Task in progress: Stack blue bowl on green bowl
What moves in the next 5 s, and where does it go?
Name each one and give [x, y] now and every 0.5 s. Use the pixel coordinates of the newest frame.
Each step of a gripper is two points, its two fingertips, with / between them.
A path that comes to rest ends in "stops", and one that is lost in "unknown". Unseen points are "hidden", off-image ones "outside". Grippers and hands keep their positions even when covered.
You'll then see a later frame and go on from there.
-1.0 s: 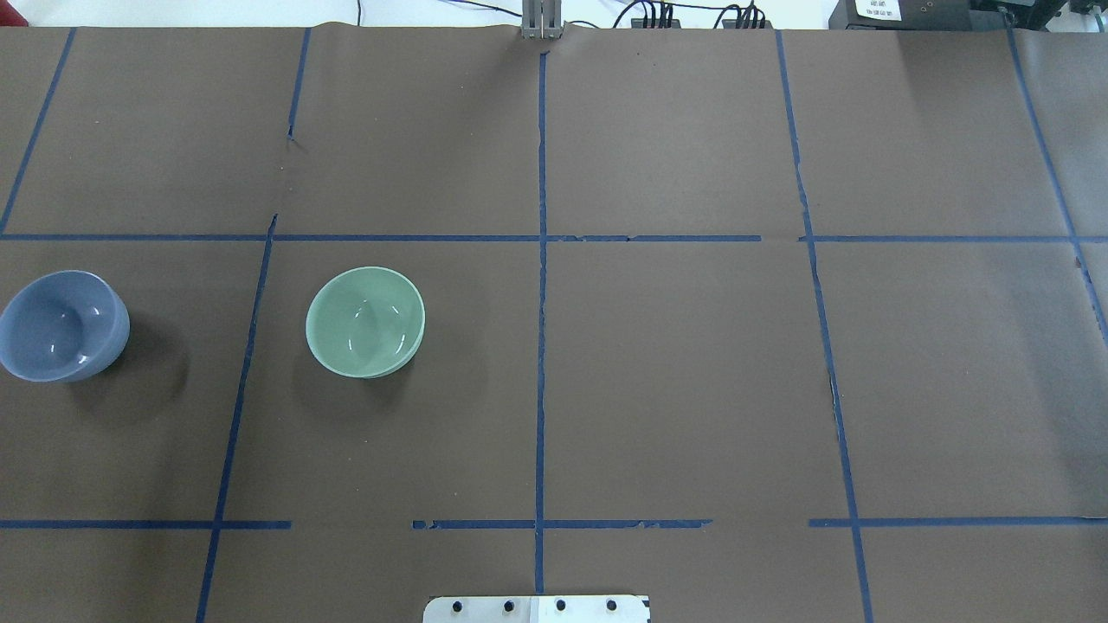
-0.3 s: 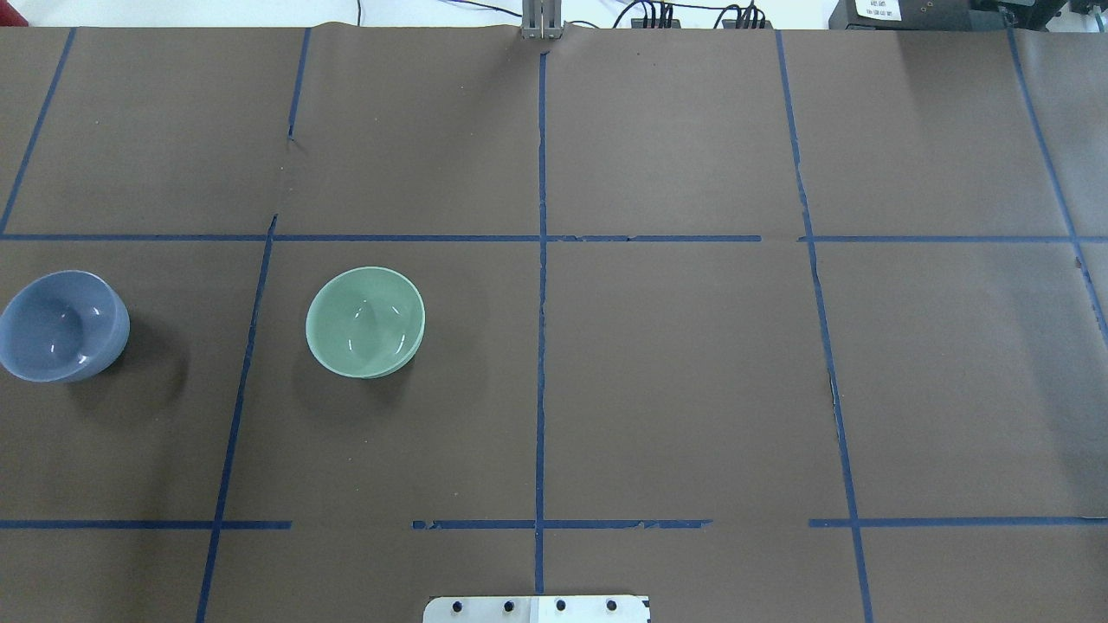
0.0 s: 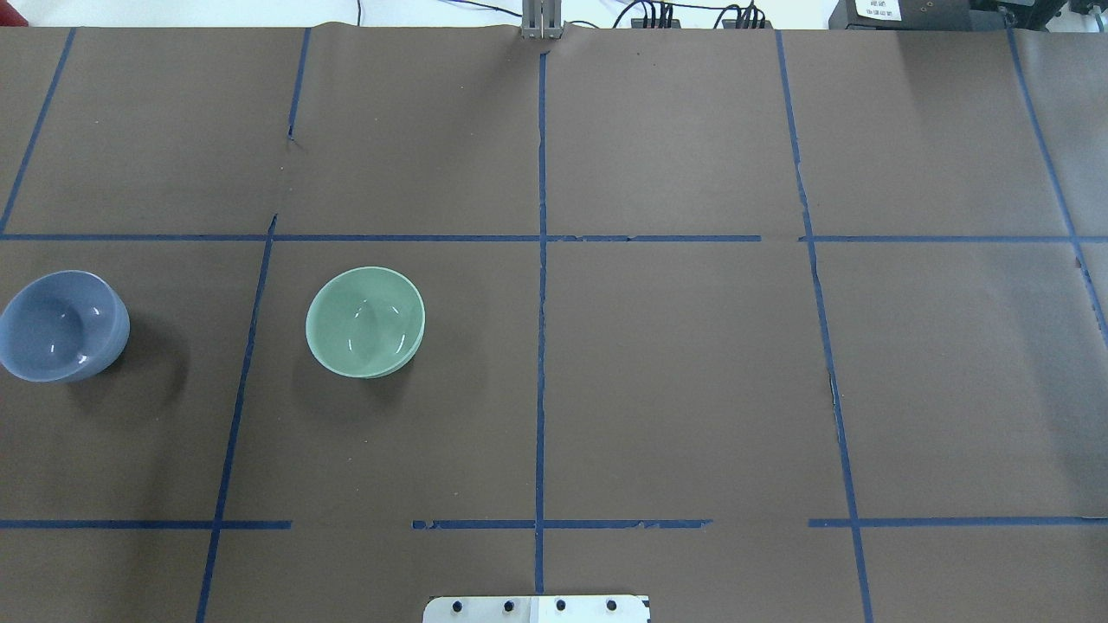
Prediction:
blue bowl: [64, 325] [64, 325] [64, 325] [64, 325] [67, 325] [76, 325] [110, 287] [225, 279] [333, 299] [352, 313] [363, 317]
black robot gripper: outside outside outside outside [29, 331]/[3, 344] [26, 331]/[10, 338] [53, 300]/[39, 305] [170, 299]/[158, 305] [281, 323]/[271, 330] [302, 334]/[292, 340] [312, 336]/[302, 343]

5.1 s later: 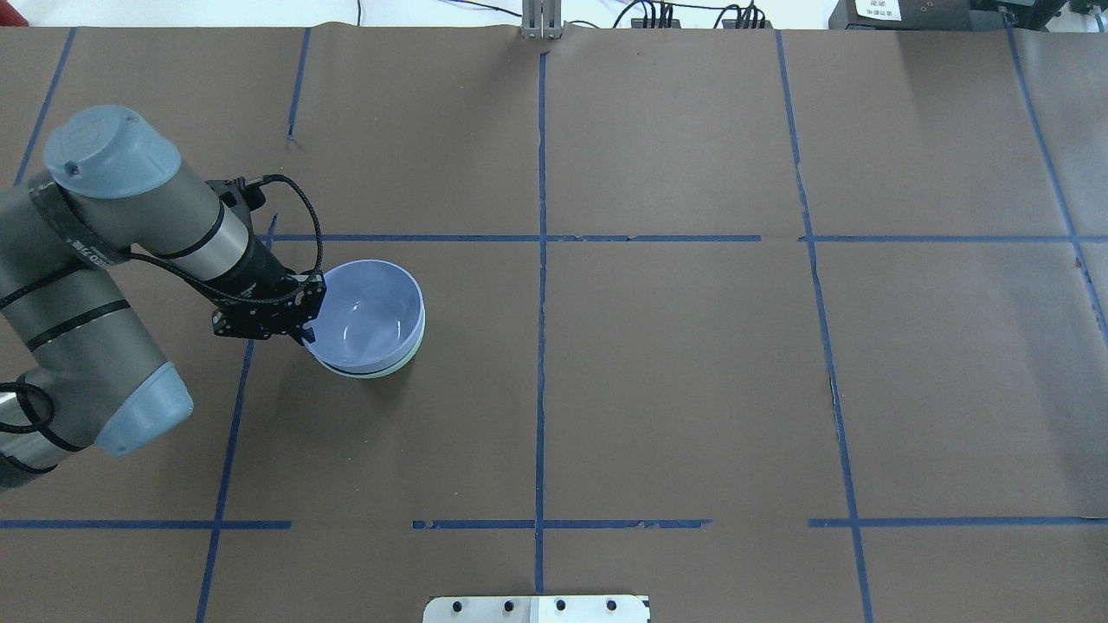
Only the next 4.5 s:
black robot gripper: [313, 336]/[303, 343] [313, 336]/[300, 344] [328, 329]/[281, 349] outside outside outside outside outside outside outside

